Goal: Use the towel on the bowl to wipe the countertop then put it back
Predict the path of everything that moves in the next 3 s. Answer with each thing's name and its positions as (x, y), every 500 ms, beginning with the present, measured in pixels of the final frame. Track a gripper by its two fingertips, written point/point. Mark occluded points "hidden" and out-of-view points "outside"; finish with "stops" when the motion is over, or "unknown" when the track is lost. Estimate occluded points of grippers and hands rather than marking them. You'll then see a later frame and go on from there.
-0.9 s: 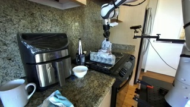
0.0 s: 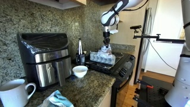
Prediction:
gripper: (107, 48)/(107, 48) (108, 48)/(107, 49) (108, 47)/(106, 48) (108, 44)/(105, 46) (105, 39)/(102, 40) (105, 38)/(102, 39) unknown

